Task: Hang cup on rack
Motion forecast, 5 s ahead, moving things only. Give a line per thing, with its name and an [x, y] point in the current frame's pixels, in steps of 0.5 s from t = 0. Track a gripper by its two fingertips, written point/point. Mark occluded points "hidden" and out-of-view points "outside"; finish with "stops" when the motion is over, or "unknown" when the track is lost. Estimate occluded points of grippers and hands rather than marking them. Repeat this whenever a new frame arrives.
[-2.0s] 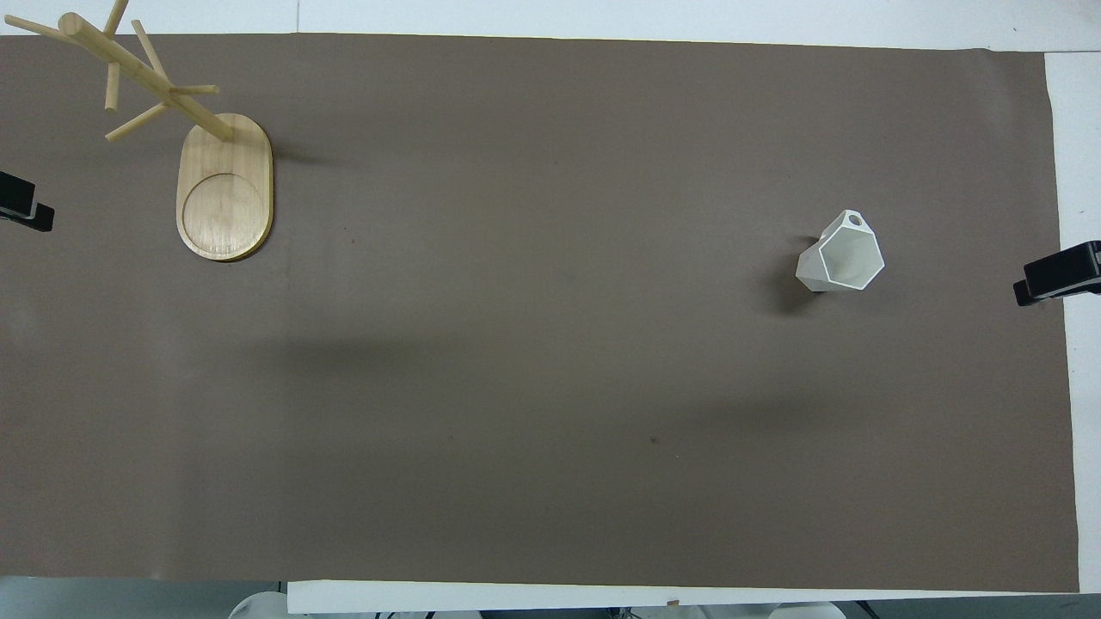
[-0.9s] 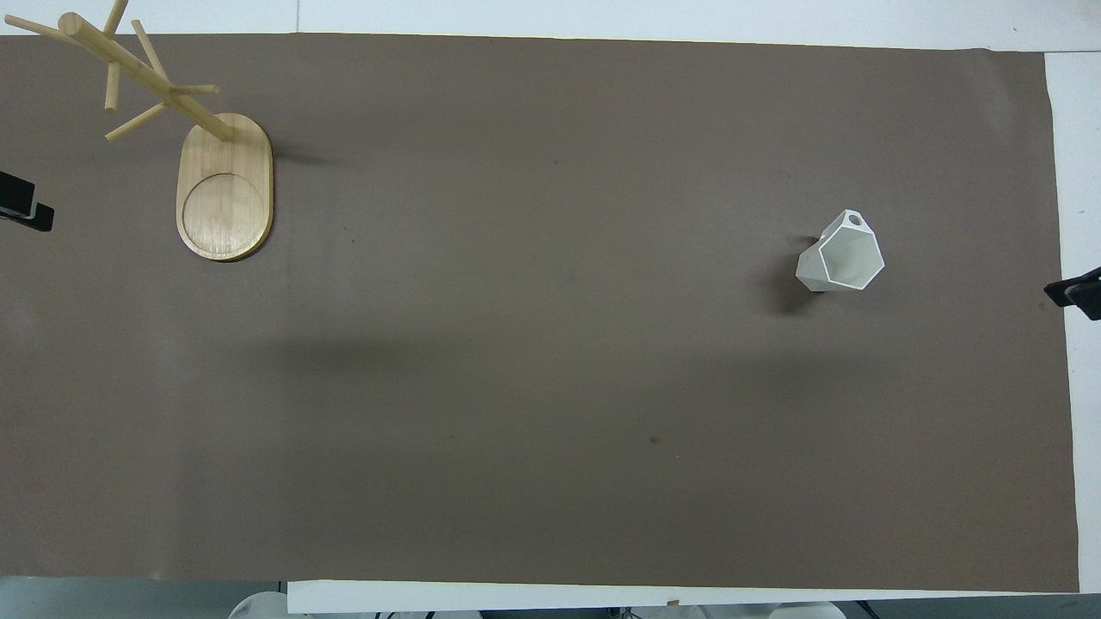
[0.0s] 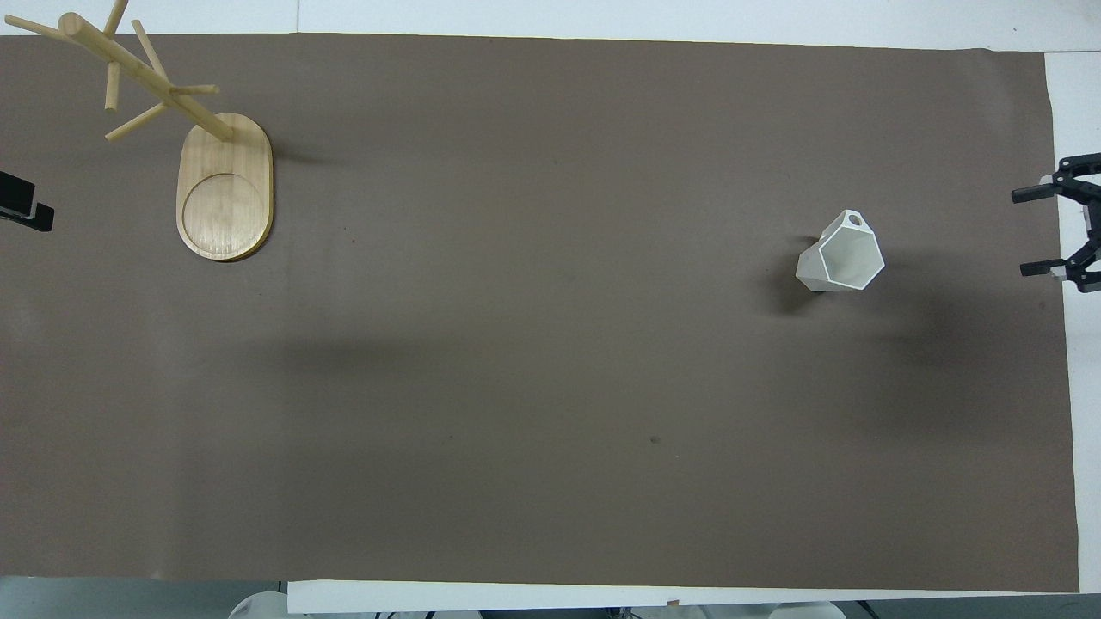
white hexagonal cup: [841, 254] [841, 254] [841, 254] [839, 254] [835, 256] [831, 262] [815, 261] [707, 203] [568, 194] [470, 220] [437, 234]
robot's left gripper: [38, 219]/outside [38, 219]/outside [38, 219]/outside [38, 219]/outside [38, 219]/outside [38, 219]/outside [38, 219]/outside [36, 218]/outside [211, 192]/[122, 216] [371, 193]/[294, 227] [434, 205]/[364, 243]
robot's right gripper: [1015, 198]/[1023, 265] [918, 228]/[930, 287] [872, 242]/[881, 302] [840, 243]/[850, 304] [828, 234]/[835, 294] [809, 249]/[818, 308] [777, 251]/[785, 299] [701, 199]/[708, 251] [528, 183]/[527, 238] [457, 210]/[453, 264] [420, 224]/[413, 278]

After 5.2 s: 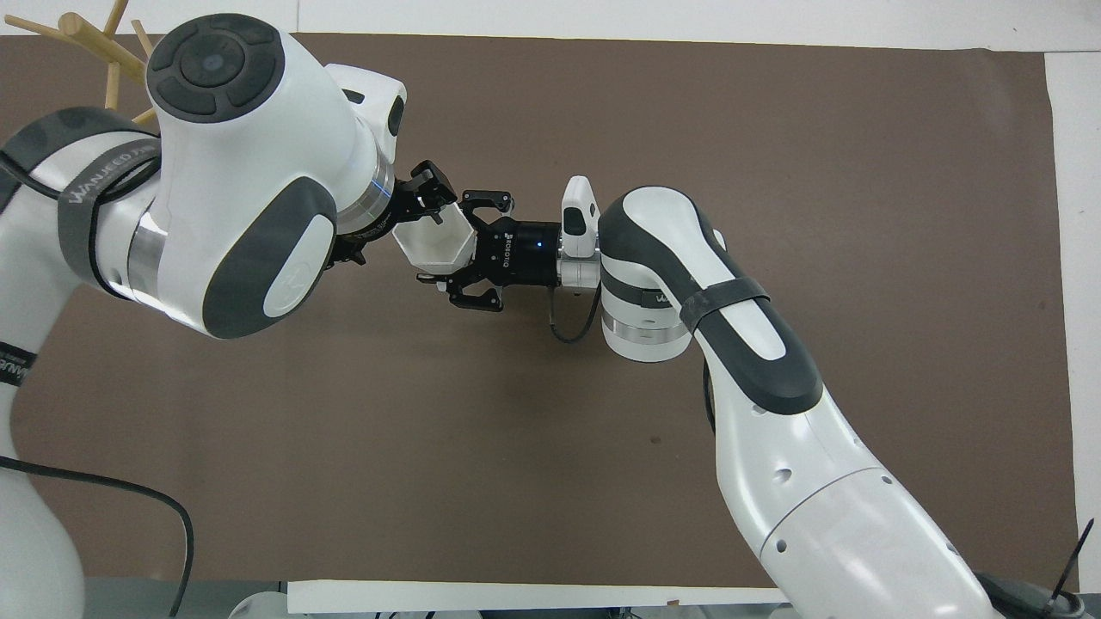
white hexagonal cup: [435, 236] [442, 232] [442, 231] [440, 221] [413, 194] [344, 124] [292, 134] [254, 131] [231, 126] [216, 122] [213, 122]
robot's left gripper: [428, 216]/[359, 254] [430, 240]/[388, 266] [411, 253]/[409, 254] [415, 244]/[412, 246] [382, 213]/[379, 215] [322, 153]/[321, 155] [272, 159]/[270, 161] [232, 159]/[231, 160] [222, 154]/[220, 155] [192, 146]/[191, 148] [192, 146]/[178, 166]
robot's right gripper: [423, 221]/[416, 275] [424, 220]/[416, 274] [424, 219]/[416, 273] [449, 197]/[440, 265] [596, 173]/[600, 241] [798, 172]/[807, 242] [888, 196]/[889, 274] [967, 210]/[935, 284] [1023, 251]/[947, 277] [1073, 277]/[991, 287] [1077, 265]/[982, 274]

